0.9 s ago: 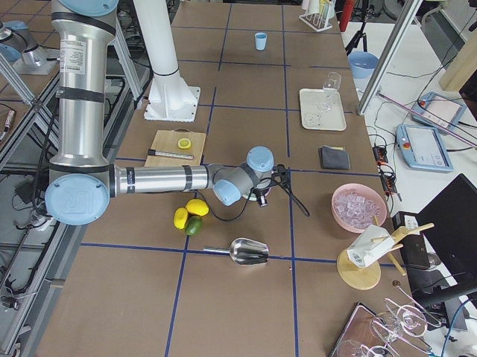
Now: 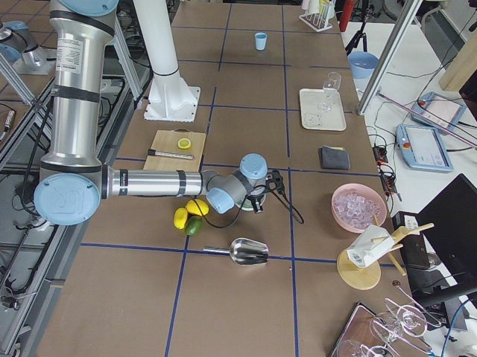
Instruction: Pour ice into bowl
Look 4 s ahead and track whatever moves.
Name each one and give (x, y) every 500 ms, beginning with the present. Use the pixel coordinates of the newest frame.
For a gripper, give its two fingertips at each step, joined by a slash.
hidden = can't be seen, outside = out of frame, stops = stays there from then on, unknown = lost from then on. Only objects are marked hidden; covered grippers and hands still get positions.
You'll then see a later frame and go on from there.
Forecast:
robot's right gripper: (253, 200)/(256, 209) (258, 201)/(264, 222) (261, 214)/(266, 239) (255, 214)/(258, 239) (254, 216)/(256, 242) (253, 216)/(256, 242) (253, 216)/(255, 242) (254, 217)/(256, 243) (263, 216)/(265, 242)

